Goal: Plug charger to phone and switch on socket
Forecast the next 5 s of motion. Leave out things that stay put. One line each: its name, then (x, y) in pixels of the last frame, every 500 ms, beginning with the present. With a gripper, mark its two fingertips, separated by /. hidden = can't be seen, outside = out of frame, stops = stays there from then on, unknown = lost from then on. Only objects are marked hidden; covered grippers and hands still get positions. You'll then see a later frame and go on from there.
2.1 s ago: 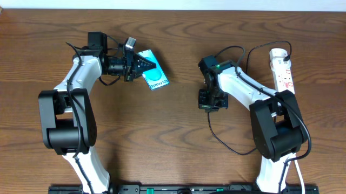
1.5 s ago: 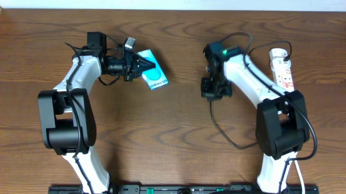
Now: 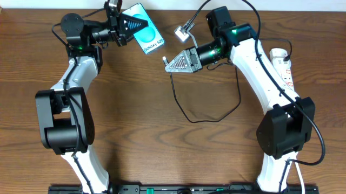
robot's right gripper: (166, 69)/(166, 69) (165, 65)/(165, 65) (165, 65)/(165, 65) (160, 66)/(160, 66) (159, 63)/(159, 63) stops

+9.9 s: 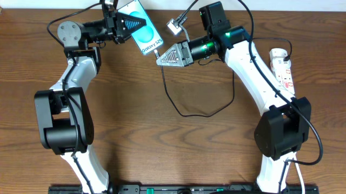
blue Galaxy S25 phone: (141, 27) (141, 27) (142, 27) (143, 27) (144, 27) (144, 27) (145, 27) (146, 29) (148, 31) (149, 35) (150, 37)
robot's left gripper: (146, 25)/(146, 25) (146, 25)/(146, 25) (147, 25)/(147, 25) (148, 26)/(148, 25) (149, 26)/(149, 26) (151, 26)/(151, 26) (151, 26)/(151, 26) (152, 27)/(152, 27) (153, 29)/(153, 29) (154, 34)/(154, 34) (156, 35)/(156, 35)
robot's right gripper: (158, 62)/(158, 62) (157, 62)/(157, 62) (157, 62)/(157, 62) (157, 62)/(157, 62) (159, 62)/(159, 62) (160, 62)/(160, 62) (160, 62)/(160, 62) (160, 64)/(160, 64) (161, 67)/(161, 67) (162, 69)/(162, 69) (165, 70)/(165, 70)

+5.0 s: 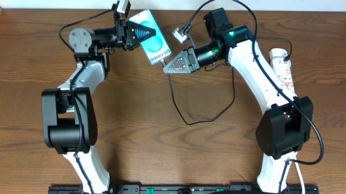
blue Galaxy S25 phone: (150, 37) (151, 37) (153, 36) (149, 37) (145, 38) (138, 37) (132, 36) (135, 49) (136, 67) (133, 84) (130, 90)
black charger cable: (228, 100) (228, 100) (228, 100) (227, 100) (227, 100) (225, 98) (223, 96) (225, 100) (227, 107) (229, 112) (229, 113)
robot's left gripper: (156, 35)/(156, 35) (158, 36)/(158, 36) (159, 35)/(159, 34) (165, 41)/(165, 41) (155, 38)/(155, 38) (135, 35)/(135, 35) (135, 34)/(135, 33) (136, 46)/(136, 46) (136, 66)/(136, 66) (132, 83)/(132, 83) (130, 89)/(130, 88)
robot's right gripper: (165, 70)/(165, 70) (165, 70)/(165, 70) (167, 69)/(167, 69) (166, 67)/(170, 67) (166, 67)/(173, 67) (178, 54)/(188, 54) (188, 56)/(200, 50) (188, 58)/(201, 52) stops

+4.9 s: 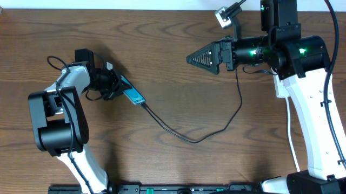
blue Galaxy S25 phone: (130, 90) (129, 91) (128, 93) (129, 94) (130, 96) stops
robot's left gripper: (130, 88)/(130, 87) (129, 91)/(130, 90) (128, 92)/(130, 90) (128, 95)/(131, 91) (127, 98)/(130, 94) (126, 102)/(130, 98) (123, 104)/(130, 97) (118, 99)/(128, 90) (96, 74)/(117, 64) (87, 78)/(111, 71) (88, 80)/(112, 73)
robot's right gripper: (188, 59)/(201, 53) (188, 59)/(201, 53) (188, 59)/(201, 53) (188, 59)/(201, 53) (188, 59)/(201, 53) (188, 59)/(201, 53) (188, 59)/(201, 53) (190, 61)/(205, 56) (223, 51)/(247, 53) (335, 17)/outside (310, 31)/(313, 52)

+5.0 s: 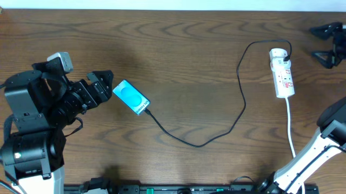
robot's right gripper: (310, 31)/(313, 52) (299, 50)/(316, 66) (284, 57)/(301, 69) (274, 57)/(291, 65) (276, 57)/(293, 66) (276, 58)/(294, 67) (273, 62)/(290, 72) (271, 62)/(288, 71) (271, 62)/(288, 72) stops

